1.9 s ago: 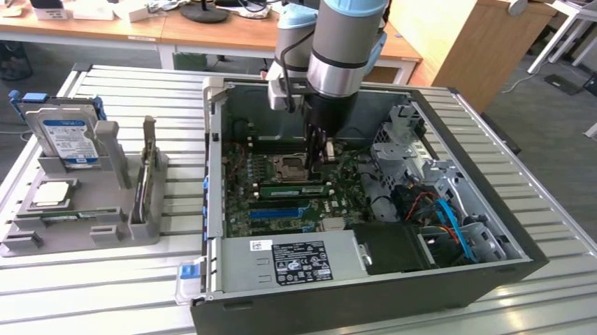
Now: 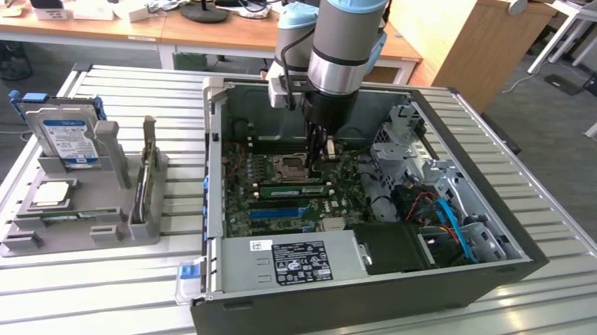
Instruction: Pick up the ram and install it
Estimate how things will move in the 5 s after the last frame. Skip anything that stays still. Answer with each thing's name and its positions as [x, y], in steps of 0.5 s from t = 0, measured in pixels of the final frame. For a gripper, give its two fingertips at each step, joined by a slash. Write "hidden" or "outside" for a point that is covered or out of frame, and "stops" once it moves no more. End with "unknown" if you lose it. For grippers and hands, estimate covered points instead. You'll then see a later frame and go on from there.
black robot gripper: [309, 170]/[312, 168] [310, 169]/[313, 167] [312, 168]/[314, 166] [313, 167]/[316, 165] [321, 167]/[324, 165] [329, 167]/[332, 165] [333, 167]/[336, 165] [333, 168]/[336, 166] stops

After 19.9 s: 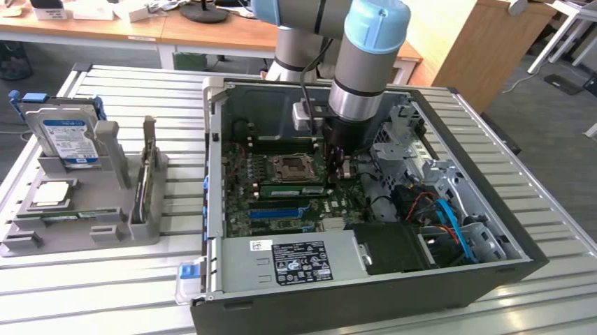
black robot gripper: [330, 185]/[333, 183] [332, 181]/[335, 179] [333, 177]/[336, 176] [335, 174]/[338, 172] [336, 170]/[339, 168] [337, 167]/[340, 165] [338, 165]/[341, 163] [336, 163]/[339, 161] [331, 163]/[334, 161] [326, 163]/[329, 161] [320, 163]/[323, 161]

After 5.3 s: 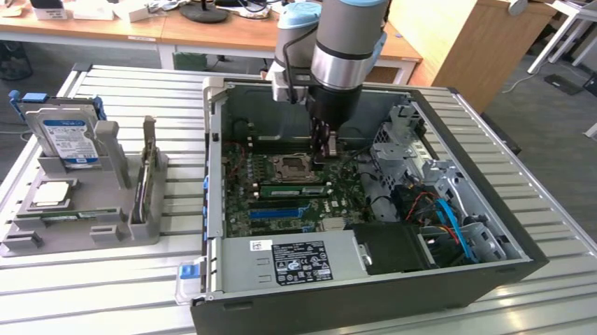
black robot gripper: [317, 163]/[320, 161] [312, 165]/[315, 163] [307, 167]/[310, 165] [302, 169]/[305, 167] [298, 170]/[301, 167] [295, 170]/[297, 167] [291, 170]/[293, 167] [287, 170]/[289, 167] stops

